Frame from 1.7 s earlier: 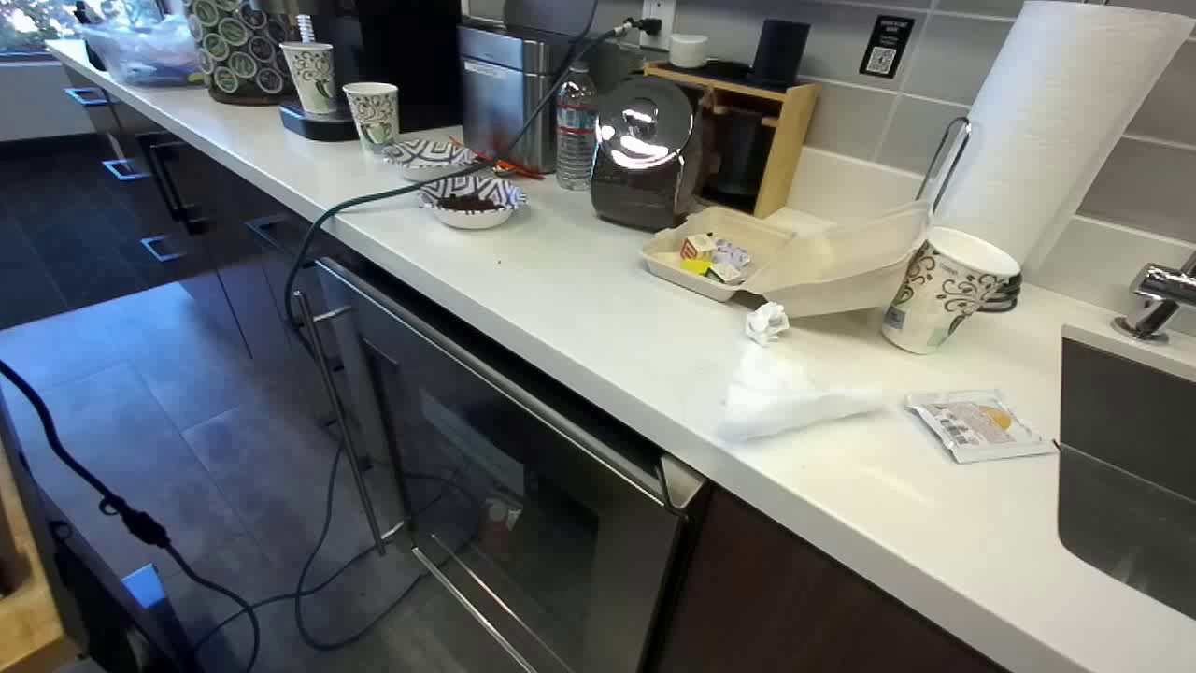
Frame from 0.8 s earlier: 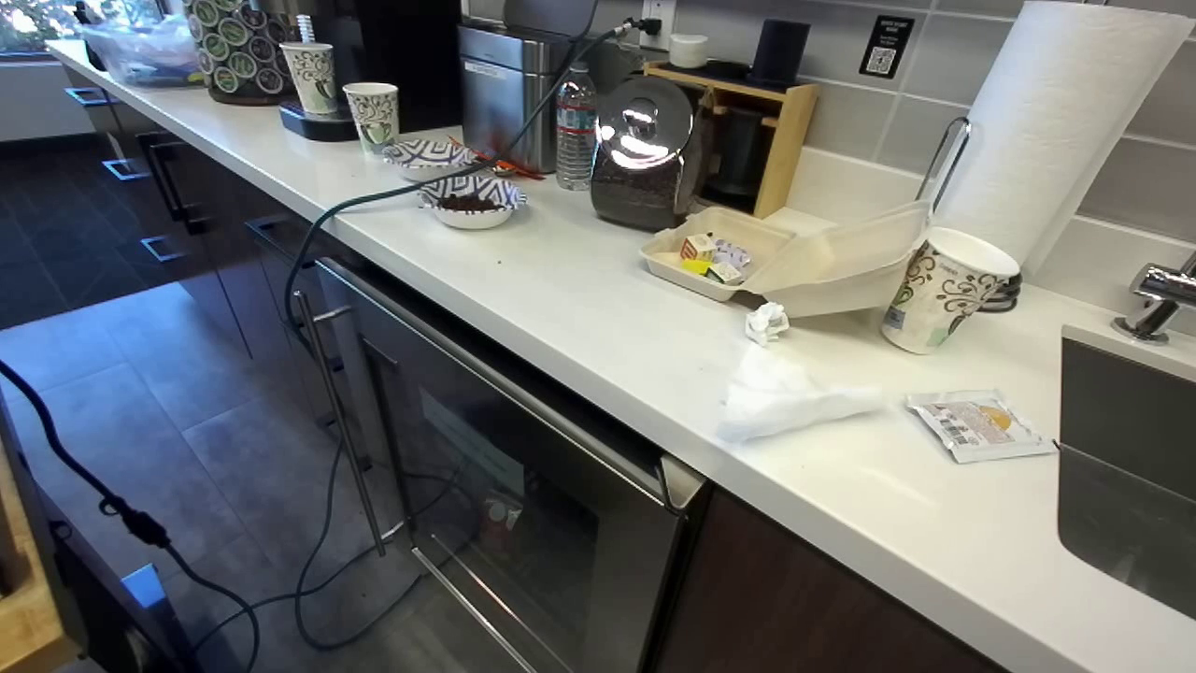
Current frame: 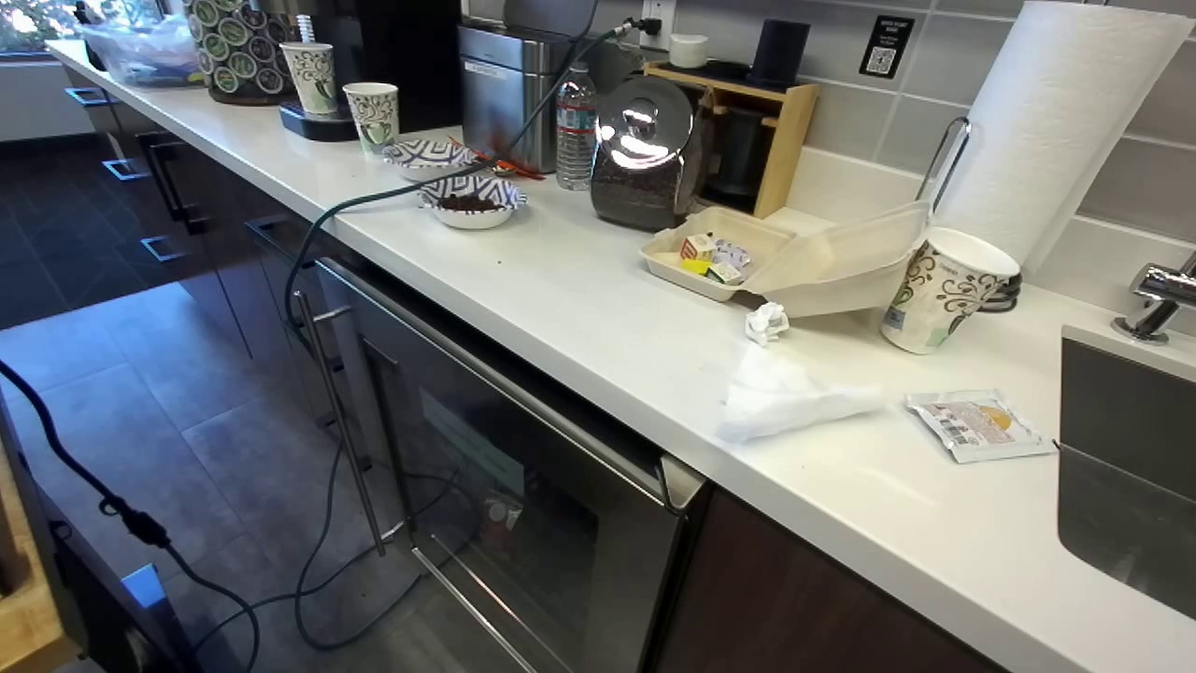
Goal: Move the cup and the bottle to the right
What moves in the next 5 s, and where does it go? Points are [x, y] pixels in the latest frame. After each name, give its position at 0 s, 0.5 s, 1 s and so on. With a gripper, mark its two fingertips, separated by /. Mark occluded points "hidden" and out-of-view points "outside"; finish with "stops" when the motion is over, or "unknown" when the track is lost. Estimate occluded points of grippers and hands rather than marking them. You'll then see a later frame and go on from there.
gripper: outside outside [313, 50]/[273, 28] [303, 82]/[258, 55] [333, 87]/[305, 62] [416, 81]/[399, 62] [348, 79]/[346, 78] [313, 79]/[315, 71] [355, 88]/[359, 72] [377, 107]/[381, 99] [376, 106]/[377, 105]

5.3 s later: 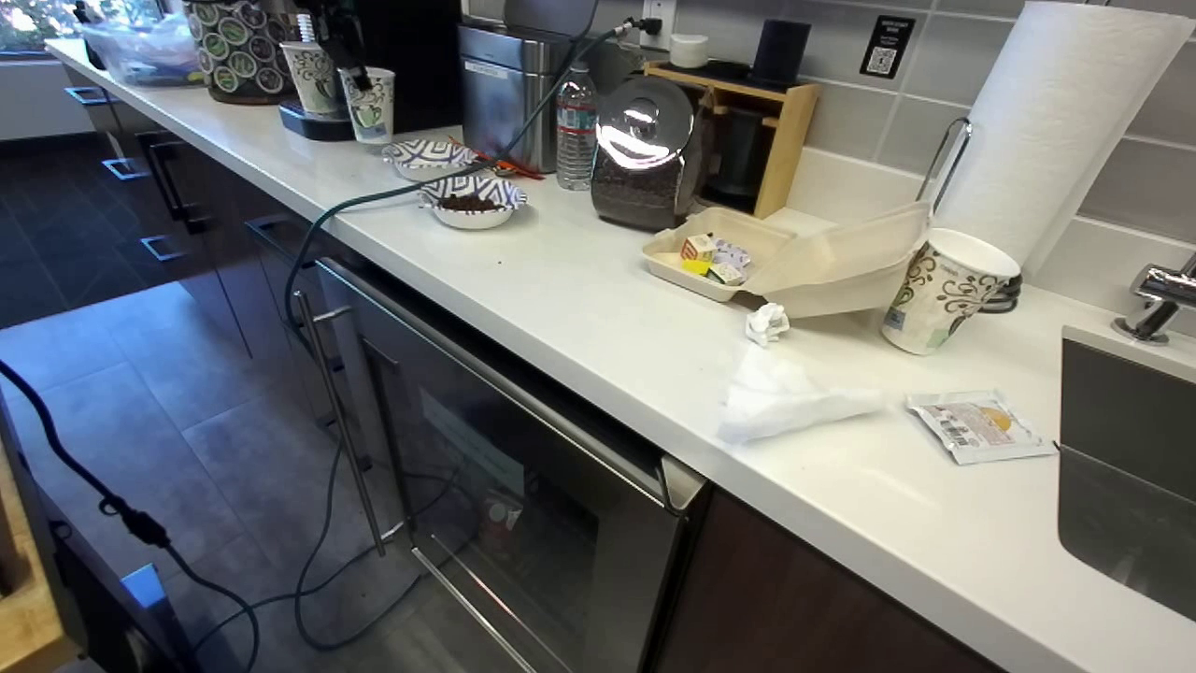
patterned paper cup: [370, 105] [413, 45] [478, 26] [536, 38] [635, 89] [690, 155] [727, 225] [703, 252] [670, 259] [658, 266] [654, 271]
gripper: [368, 88]/[369, 88] outside outside outside [610, 71]/[612, 70] [707, 137]/[711, 136] [703, 213]/[707, 212] [671, 236]/[675, 235] [630, 237]/[633, 236] [619, 245]/[623, 245] [601, 244]/[639, 240]

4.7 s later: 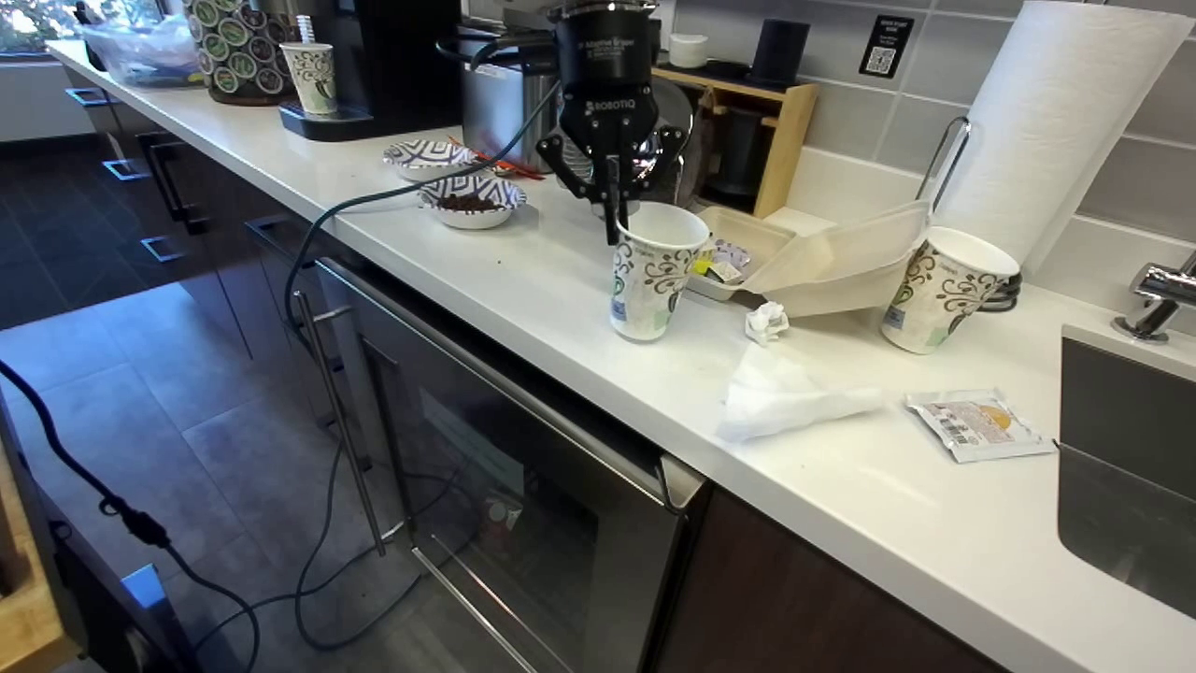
gripper: [616, 245]/[625, 244] [593, 199]/[656, 190] outside outside outside outside [343, 1]/outside [358, 5]/outside [419, 16]/outside [467, 24]/[422, 15] [525, 9]/[484, 4]

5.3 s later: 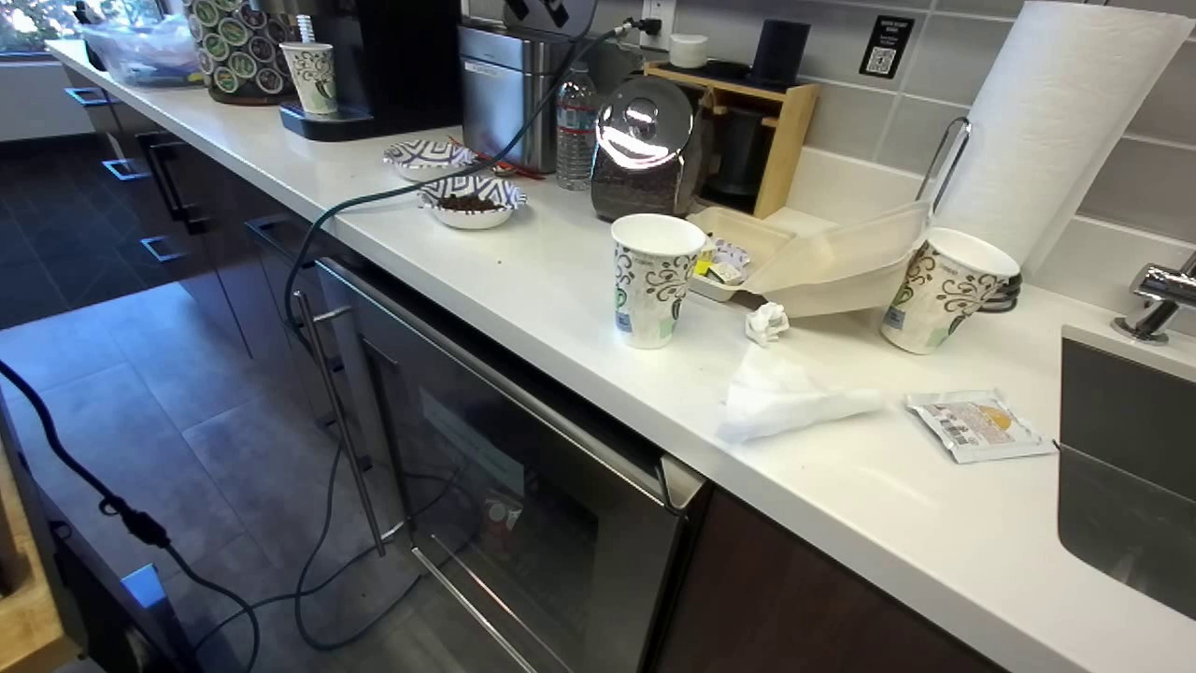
clear plastic water bottle: [577, 129] [577, 129] [577, 129] [577, 129] [577, 129] [577, 129] [577, 129] [577, 113] [552, 76] [530, 62] [536, 78]
gripper: [562, 22]/[525, 17] [580, 36]/[547, 33] [575, 52]/[547, 49] [579, 75]/[556, 65] [593, 70]/[571, 62] [599, 67]/[582, 64] [587, 72]/[575, 71] [582, 62]/[572, 60] [567, 4]/[555, 5] outside outside

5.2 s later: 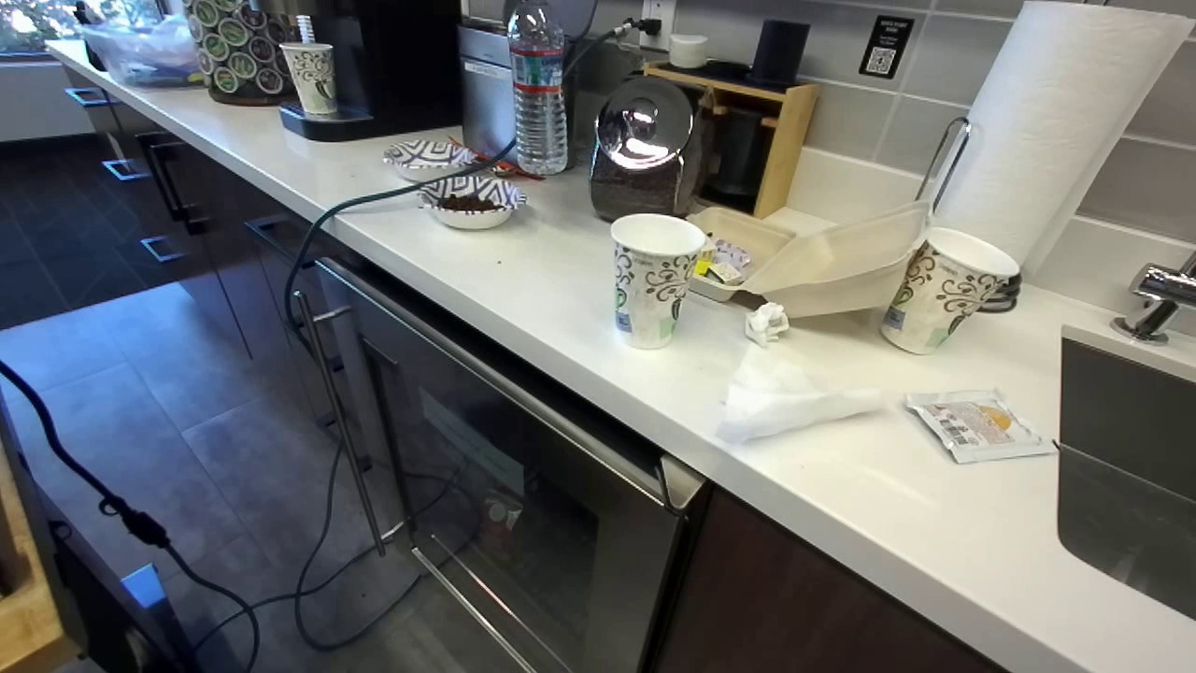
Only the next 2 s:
clear plastic water bottle: [538, 84] [544, 138] [538, 173] [538, 185] [538, 185]
gripper: outside [540, 51]/[540, 50] [534, 92]/[536, 90] [533, 106]/[535, 102] [492, 18]/[492, 24]

